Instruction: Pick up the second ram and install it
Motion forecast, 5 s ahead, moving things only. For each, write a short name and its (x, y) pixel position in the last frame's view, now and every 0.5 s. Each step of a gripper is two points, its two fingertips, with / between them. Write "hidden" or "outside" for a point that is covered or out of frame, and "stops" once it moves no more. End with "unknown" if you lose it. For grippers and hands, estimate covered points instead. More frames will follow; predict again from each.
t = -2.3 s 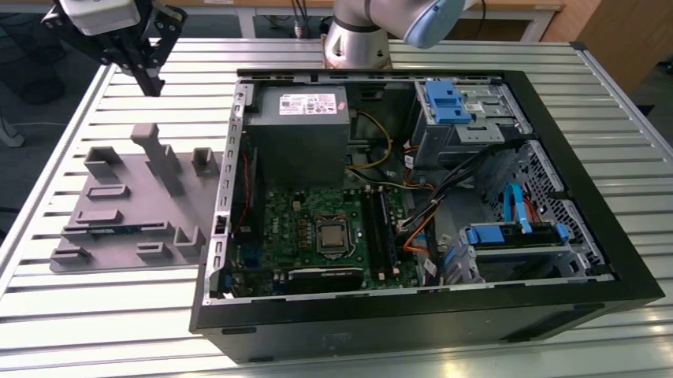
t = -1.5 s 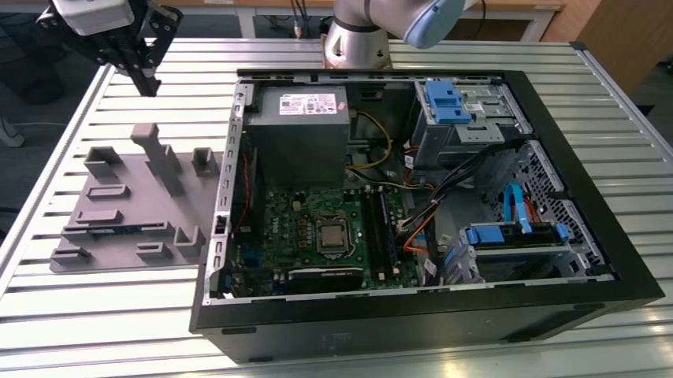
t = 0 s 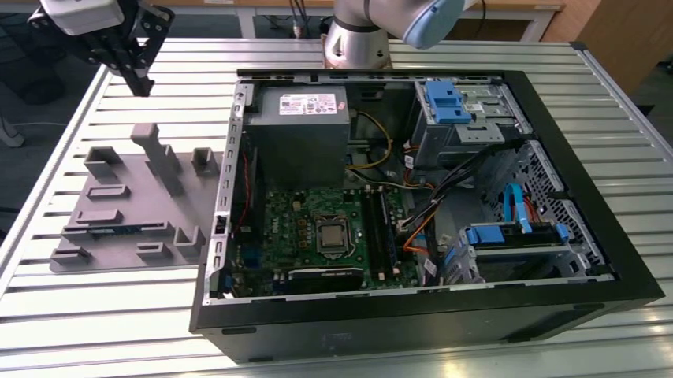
gripper: (149, 100)/(148, 100) (146, 100)/(146, 100) (144, 100)/(144, 100) (142, 100)/(142, 100) (140, 100)/(139, 100) (138, 100)/(138, 100) (136, 100)/(136, 100) (134, 100)/(134, 100) (132, 100)/(132, 100) stops

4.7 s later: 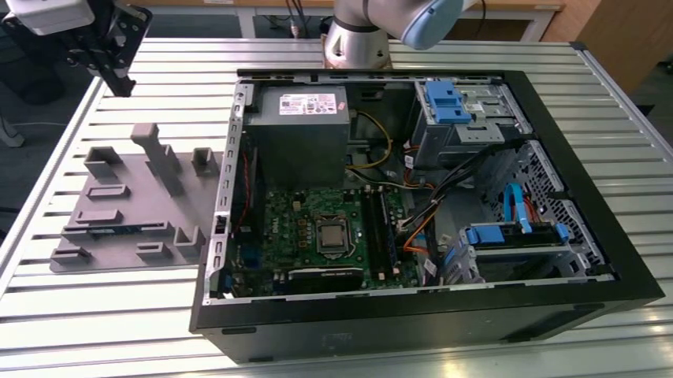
gripper: (130, 100)/(129, 100) (128, 100)/(128, 100) (126, 100)/(126, 100) (125, 100)/(124, 100) (123, 100)/(122, 100) (121, 100)/(121, 100) (120, 100)/(119, 100) (118, 100)/(118, 100) stops

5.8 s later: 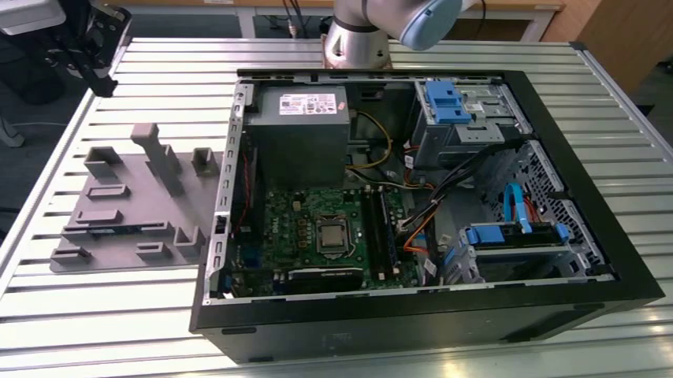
gripper: (112, 100)/(111, 100) (109, 100)/(109, 100) (107, 100)/(106, 100) (105, 102)/(104, 102) (102, 103)/(101, 103) (100, 103)/(99, 103) (100, 103)/(99, 103) (99, 103)/(99, 103) (97, 103)/(97, 103) stops

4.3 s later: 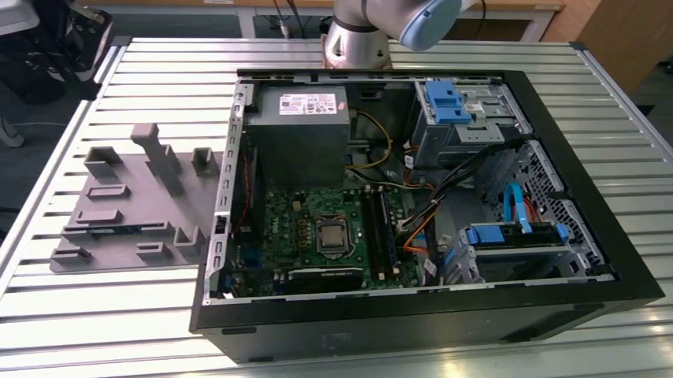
gripper: (96, 103)/(96, 103) (94, 103)/(94, 103) (92, 103)/(91, 103) (90, 103)/(89, 103) (88, 103)/(87, 103) (86, 103)/(85, 103) (84, 103)/(83, 103) (82, 103)/(81, 103) (80, 103)/(79, 103) stops

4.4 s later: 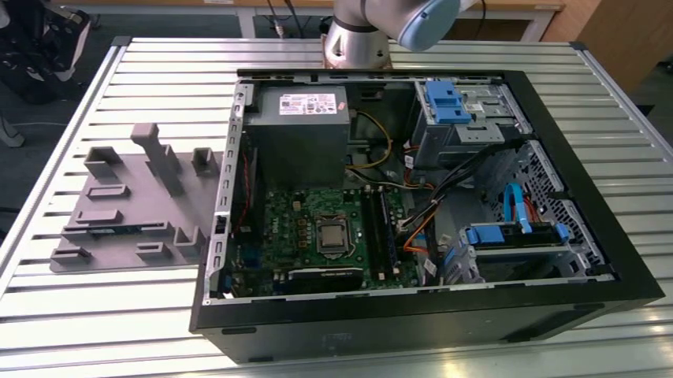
gripper: (78, 103)/(78, 103) (76, 104)/(75, 104) (73, 105)/(72, 105) (69, 106)/(68, 106) (67, 106)/(66, 106) (60, 106)/(59, 106) (59, 106)/(58, 106) (55, 107)/(54, 107) (48, 110)/(47, 110) (44, 114)/(43, 114) (43, 116)/(42, 116)

